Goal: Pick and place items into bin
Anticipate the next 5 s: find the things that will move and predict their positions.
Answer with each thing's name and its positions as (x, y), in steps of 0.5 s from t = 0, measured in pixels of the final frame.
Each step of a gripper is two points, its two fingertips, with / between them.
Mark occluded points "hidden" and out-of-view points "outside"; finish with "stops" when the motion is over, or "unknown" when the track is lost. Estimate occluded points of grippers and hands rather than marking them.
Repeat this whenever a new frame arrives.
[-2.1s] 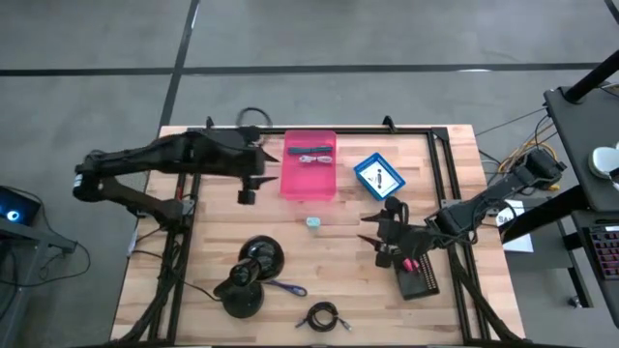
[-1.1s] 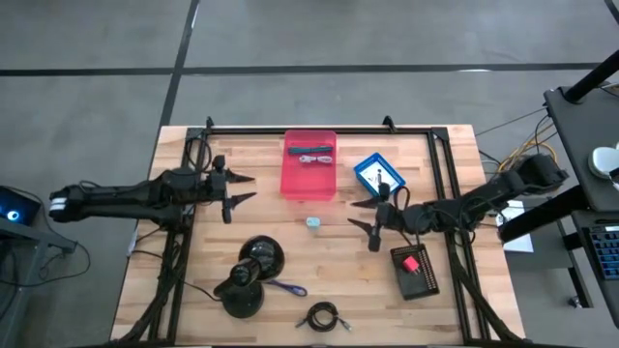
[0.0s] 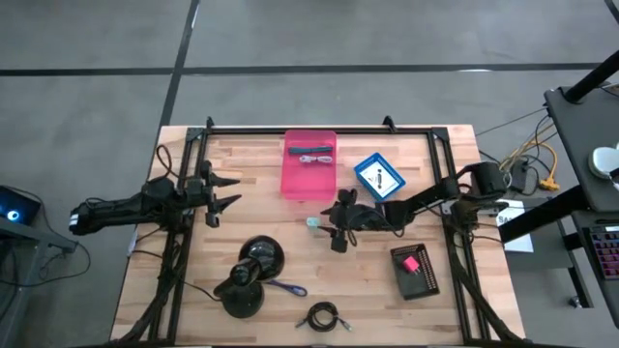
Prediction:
light blue charger: (313, 221) (313, 221) (313, 221) (313, 221) (313, 223) (324, 227) (346, 235) hidden hidden hidden hidden
robot's right gripper: (318, 225)/(320, 213) (317, 228)/(320, 212) (315, 229)/(317, 213) (310, 229)/(313, 216) (312, 227)/(314, 219) (321, 231)/(323, 226) (358, 244)/(361, 239) (395, 270)/(400, 265) (412, 287)/(416, 282) (413, 286)/(420, 279) (409, 282)/(416, 274)

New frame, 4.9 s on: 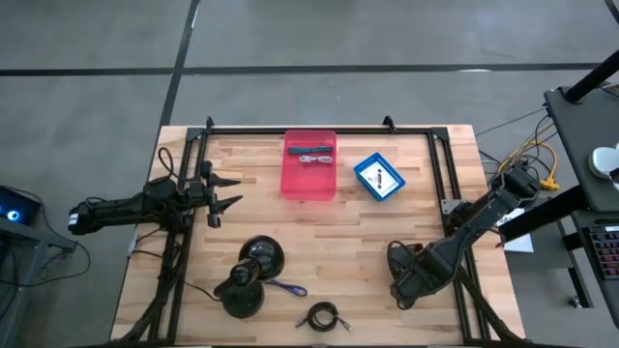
robot's right gripper: (412, 285)/(419, 277) (382, 271)/(387, 262) (337, 297)/(337, 285) (330, 311)/(329, 294) (334, 311)/(333, 294) (331, 310)/(331, 294) (329, 311)/(329, 295) (332, 307)/(331, 299) (342, 299)/(342, 299) (331, 232)/(331, 232) (319, 174)/(319, 174)

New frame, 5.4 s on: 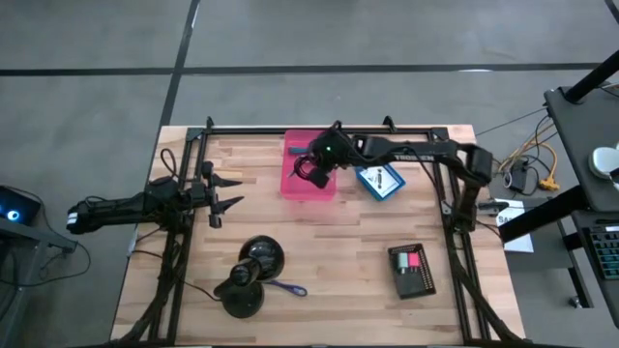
robot's left gripper: (243, 185)/(245, 197) (243, 185)/(245, 197) (243, 185)/(245, 197) (243, 185)/(245, 197) (243, 185)/(245, 197) (243, 185)/(245, 197) (243, 185)/(245, 197) (243, 185)/(245, 197) (242, 189)/(242, 202) (262, 185)/(261, 198) (310, 187)/(308, 199)
robot's right gripper: (314, 160)/(314, 160) (313, 167)/(313, 167) (310, 168)/(313, 163) (309, 198)/(311, 192) (309, 257)/(310, 251) (308, 277)/(308, 266) (309, 289)/(309, 273) (307, 286)/(307, 271) (313, 263)/(313, 250) (337, 241)/(338, 230) (350, 230)/(352, 219)

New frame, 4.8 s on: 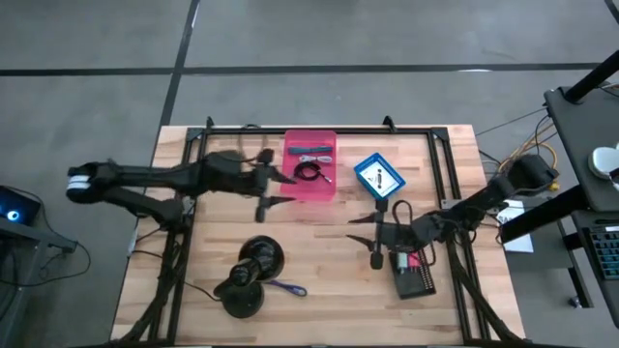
robot's left gripper: (295, 183)/(294, 196) (318, 195)/(317, 206) (321, 227)/(320, 239) (319, 239)/(320, 250) (306, 260)/(308, 271) (301, 275)/(300, 286) (304, 280)/(302, 291) (297, 284)/(296, 295) (299, 281)/(297, 292) (298, 277)/(297, 287) (298, 279)/(298, 280)
robot's right gripper: (345, 235)/(346, 224) (359, 227)/(360, 215) (367, 222)/(368, 211) (364, 210)/(366, 200) (362, 196)/(366, 186) stops

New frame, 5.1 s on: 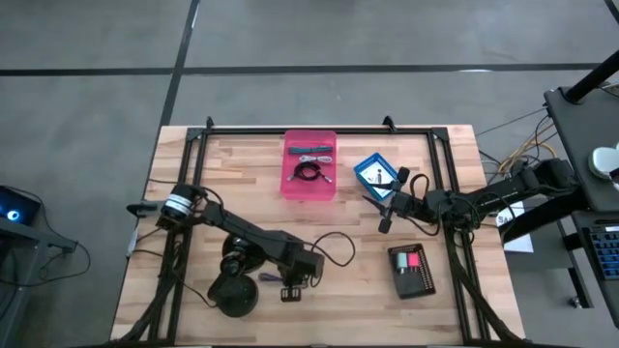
bundled purple cable: (282, 280) hidden hidden hidden (306, 182) (308, 186) stops
robot's left gripper: (299, 279)/(299, 280) (307, 270)/(307, 271) (316, 238)/(316, 239) (326, 183)/(327, 184) (322, 172)/(322, 173) (322, 171)/(323, 177) (325, 172)/(326, 180) (286, 188)/(286, 196) (249, 193)/(249, 202) (240, 198)/(240, 205) (243, 200)/(243, 201)

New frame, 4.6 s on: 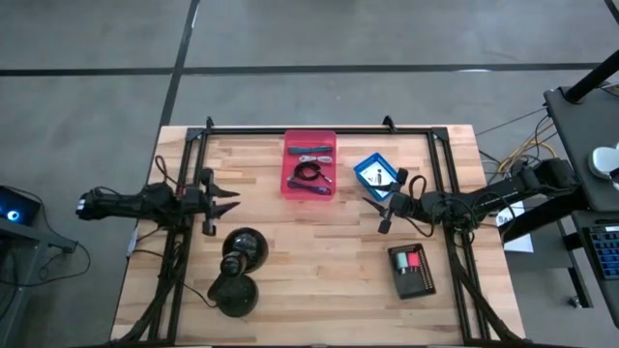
robot's right gripper: (362, 197)/(365, 187) (360, 206)/(361, 197) (364, 223)/(364, 223) (375, 209)/(375, 209) (384, 204)/(384, 204) (391, 199)/(391, 199) (391, 203)/(391, 203) stops

